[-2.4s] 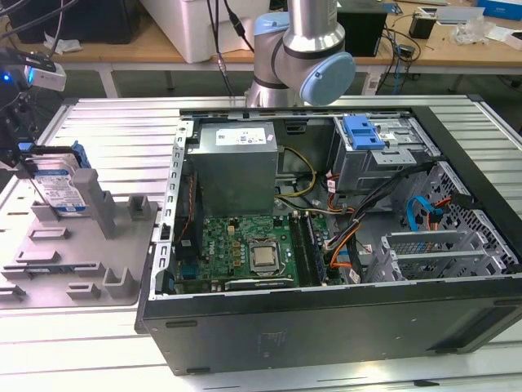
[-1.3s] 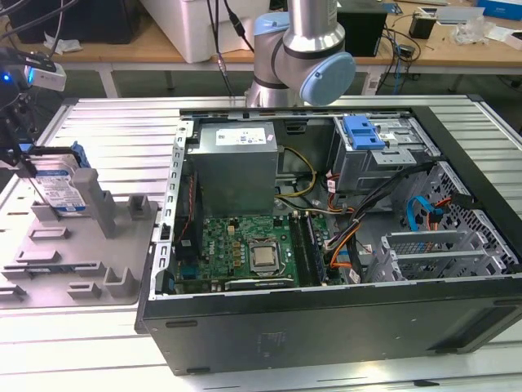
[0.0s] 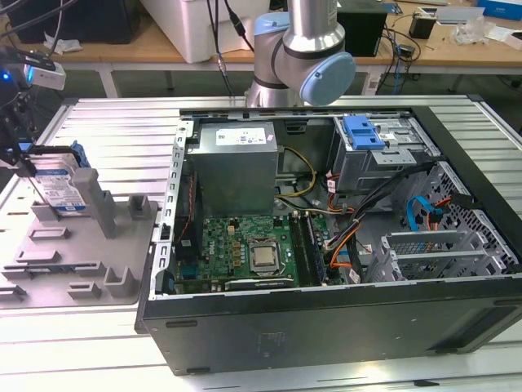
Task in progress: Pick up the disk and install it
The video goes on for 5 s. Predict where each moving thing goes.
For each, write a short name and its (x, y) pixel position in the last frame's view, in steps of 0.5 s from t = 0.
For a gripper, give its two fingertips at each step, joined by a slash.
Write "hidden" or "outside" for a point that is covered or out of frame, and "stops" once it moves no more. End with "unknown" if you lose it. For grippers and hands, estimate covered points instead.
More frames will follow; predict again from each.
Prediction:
hard disk in blue caddy: (60, 181) (59, 180) (58, 178) (58, 177) (57, 176) (57, 175) (56, 174) (56, 173) (55, 172) stops
gripper: (33, 167)/(26, 179) (30, 164)/(23, 176) (28, 163)/(21, 175) (27, 162)/(20, 174) (27, 162)/(19, 174) (26, 161)/(19, 173) (26, 160)/(19, 172) (25, 158)/(18, 170) (24, 156)/(17, 168) (23, 155)/(16, 167) (22, 153)/(14, 165)

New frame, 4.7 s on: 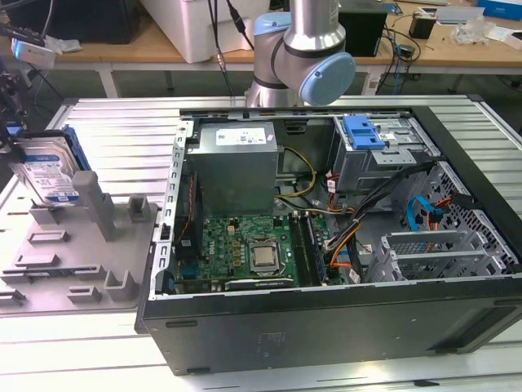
hard disk in blue caddy: (54, 169) (53, 167) (52, 166) (51, 164) (50, 162) (49, 160) (47, 157) (46, 155) (45, 153) (44, 150) (43, 148)
gripper: (23, 154)/(15, 166) (22, 152)/(14, 164) (21, 151)/(13, 162) (19, 148)/(11, 160) (18, 146)/(10, 158) (16, 143)/(7, 155) (14, 140)/(5, 152) (12, 137)/(4, 149) (10, 135)/(2, 146) (8, 132)/outside (7, 129)/outside

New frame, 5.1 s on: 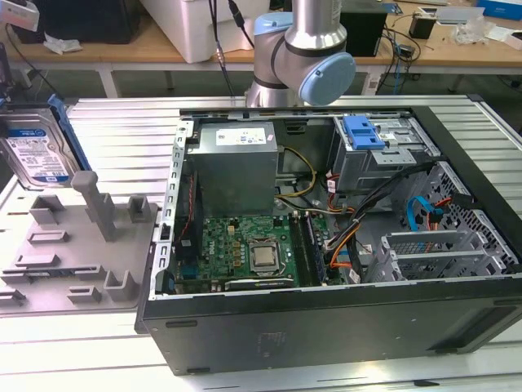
hard disk in blue caddy: (42, 148) (41, 144) (39, 142) (38, 140) (37, 138) (35, 134) (33, 130) (31, 126) (28, 121) (25, 115) (21, 108)
gripper: (6, 128)/outside (5, 126)/outside (3, 124)/outside (2, 122)/outside (1, 120)/outside outside outside outside outside outside outside

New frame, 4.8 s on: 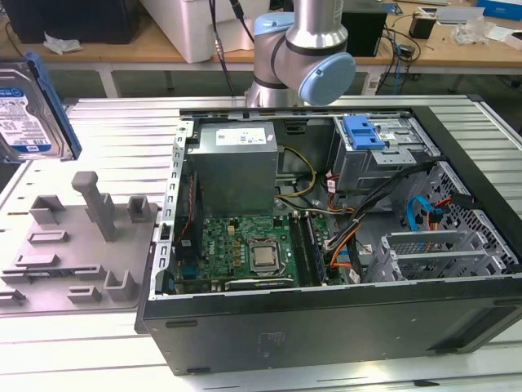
hard disk in blue caddy: (23, 111) (19, 104) (16, 98) (12, 91) (11, 90) (12, 90) (14, 89) (19, 87) (24, 86) (31, 85) (39, 84)

